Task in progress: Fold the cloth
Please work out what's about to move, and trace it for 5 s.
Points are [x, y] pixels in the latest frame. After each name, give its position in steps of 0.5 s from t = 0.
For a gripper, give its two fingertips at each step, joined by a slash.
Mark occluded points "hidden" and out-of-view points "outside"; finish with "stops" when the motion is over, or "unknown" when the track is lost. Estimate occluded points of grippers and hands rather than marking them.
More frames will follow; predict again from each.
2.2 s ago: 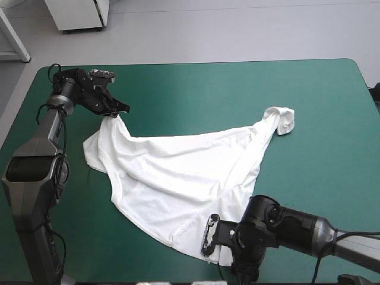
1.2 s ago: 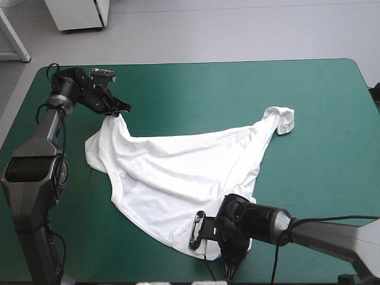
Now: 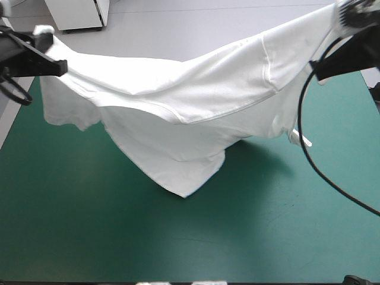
white T-shirt: [187, 102] [196, 122] [198, 141] [192, 156] [188, 161] [185, 164] [182, 166] stops
left gripper: [50, 36]/[51, 40] outside outside [59, 32]/[60, 37] [81, 49]/[83, 54] [109, 71]/[110, 74] [131, 87]/[132, 91] [119, 81]/[116, 94] [103, 107]/[96, 127] [96, 168]/[87, 190] [103, 204]/[93, 225]
right gripper: [338, 15]/[340, 20] outside outside [318, 27]/[320, 33] [297, 48]/[299, 52] [271, 73]/[273, 76] [252, 92]/[255, 97] [267, 80]/[270, 93] [276, 90]/[280, 109] [272, 136]/[280, 156] [268, 164]/[279, 184]

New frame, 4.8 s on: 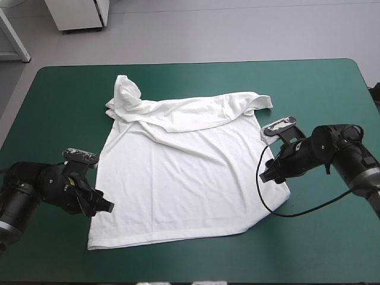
white T-shirt: [182, 166] [182, 166] [182, 166] [183, 166] [183, 165] [183, 164] [185, 149] [193, 99] [188, 111] [186, 115] [200, 48]
left gripper: [103, 193]/[93, 214] [104, 218]/[92, 239] [105, 227]/[93, 248] [108, 228]/[98, 241] [108, 226]/[102, 233] [104, 221]/[103, 224] [96, 186]/[95, 190] [62, 72]/[63, 78] outside outside outside
right gripper: [267, 163]/[278, 182] [270, 166]/[281, 186] [274, 168]/[286, 187] [274, 172]/[285, 190] [274, 185]/[281, 196] [276, 201]/[278, 204] [273, 159]/[275, 162] [310, 40]/[312, 46] outside outside outside

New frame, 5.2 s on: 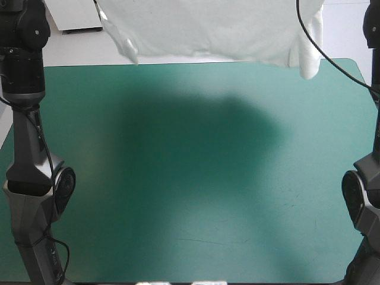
white T-shirt: [208, 15] [205, 45] [201, 74] [201, 96] [200, 116] [202, 141] [203, 152] [204, 162] stops
left gripper: outside outside [131, 69]/[129, 72] [118, 107]/[117, 110] [103, 158]/[101, 161] [95, 214]/[93, 217] [95, 232]/[93, 236] [96, 248]/[93, 253] [108, 192]/[100, 214] [122, 142]/[115, 161] [131, 128]/[124, 145]
right gripper: outside outside [283, 61]/[285, 64] [290, 103]/[291, 107] [299, 154]/[300, 158] [305, 200]/[307, 203] [308, 220]/[310, 224] [311, 236]/[313, 241] [305, 173]/[311, 195] [300, 140]/[306, 160] [294, 129]/[300, 148]

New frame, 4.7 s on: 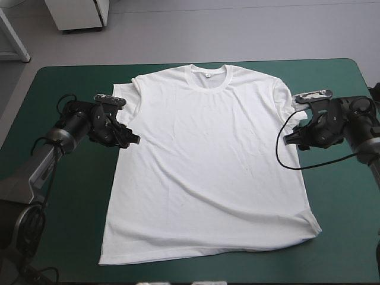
white T-shirt: [204, 163] [204, 163] [205, 163] [205, 163] [205, 163] [205, 163] [205, 162] [201, 159] [189, 135] [184, 82] [191, 61]
left gripper: [131, 130]/[125, 147] [130, 126]/[124, 143] [133, 134]/[128, 144] [136, 141]/[133, 146] [137, 143]/[135, 146] [137, 143]/[135, 146] [129, 134]/[127, 137] [114, 118]/[113, 121] [83, 73]/[82, 77] [68, 14]/[69, 19] [93, 2]/[93, 8]
right gripper: [295, 129]/[301, 149] [293, 129]/[298, 147] [292, 129]/[297, 147] [290, 128]/[295, 146] [284, 128]/[288, 141] [281, 137]/[283, 141] [280, 131]/[281, 133] [283, 115]/[285, 118] [299, 71]/[300, 75] [297, 20]/[298, 24] [285, 2]/[287, 6]

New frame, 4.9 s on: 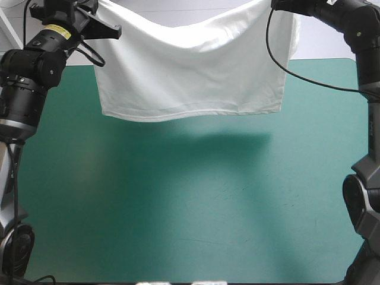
white T-shirt: [192, 66] [189, 48] [189, 102] [193, 123] [194, 136] [195, 148] [195, 159] stops
left gripper: [96, 2]/[96, 7] [87, 9]/[88, 13] [107, 87]/[106, 91] [107, 142]/[105, 145] [107, 160]/[103, 168] [107, 174]/[101, 187] [107, 184]/[99, 201] [104, 164]/[96, 182] [103, 150]/[94, 169] [107, 161]/[101, 179] [106, 176]/[102, 181]
right gripper: [284, 2]/[286, 6] [288, 6]/[290, 10] [280, 71]/[282, 75] [278, 125]/[280, 128] [279, 147]/[281, 154] [280, 165]/[283, 177] [282, 176]/[286, 192] [288, 145]/[293, 164] [294, 119]/[299, 141] stops

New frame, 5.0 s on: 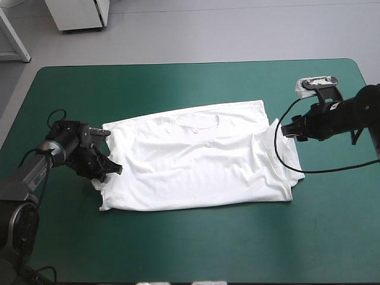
left gripper: [106, 176]/[102, 181] [108, 162]/[106, 165] [115, 159]/[112, 166] [122, 155]/[117, 167] [114, 140]/[106, 159] [110, 136]/[102, 157] [108, 138]/[99, 160] [107, 139]/[98, 162] [107, 141]/[97, 164] [106, 152]/[96, 176] [106, 175]/[95, 199]
right gripper: [294, 119]/[299, 140] [294, 119]/[299, 140] [296, 119]/[301, 140] [297, 119]/[304, 141] [294, 125]/[297, 144] [286, 141]/[287, 156] [287, 150]/[289, 154] [268, 150]/[271, 155] [246, 149]/[251, 157] [249, 153]/[257, 165] [285, 161]/[295, 179]

